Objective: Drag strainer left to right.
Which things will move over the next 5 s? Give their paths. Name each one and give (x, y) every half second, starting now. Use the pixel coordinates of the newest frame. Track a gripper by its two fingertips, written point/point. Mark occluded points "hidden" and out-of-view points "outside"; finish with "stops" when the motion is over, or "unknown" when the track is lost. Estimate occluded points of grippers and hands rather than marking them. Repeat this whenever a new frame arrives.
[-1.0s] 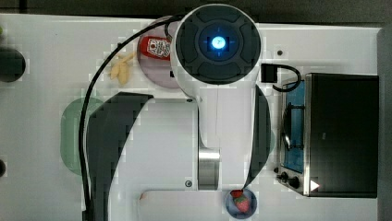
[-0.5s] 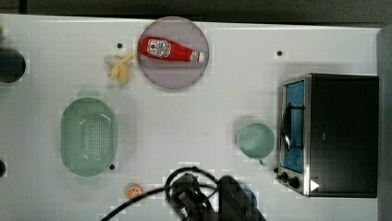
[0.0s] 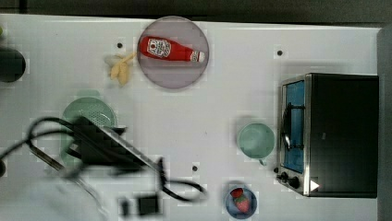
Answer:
green oval strainer: (89, 137) (89, 137) (89, 137) (89, 137) (90, 136) (100, 135) (124, 133) (158, 135) (181, 135) (201, 138) (213, 138)
gripper: (156, 170)/(117, 139) (100, 154)/(75, 129) (90, 145)/(79, 118) (101, 151)/(98, 126) (108, 148)/(106, 123) (121, 143)/(121, 119) (141, 142)/(142, 119) (177, 142)/(180, 118) (198, 143)/(201, 119) (213, 151)/(213, 127) (227, 147)/(229, 122)

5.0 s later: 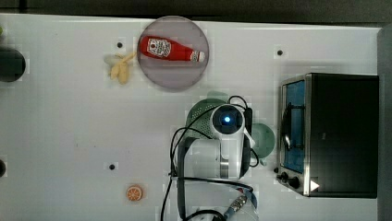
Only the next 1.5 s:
gripper: (226, 147)/(228, 123) (231, 142)/(226, 117) (219, 148)/(206, 118) (242, 153)/(213, 116)

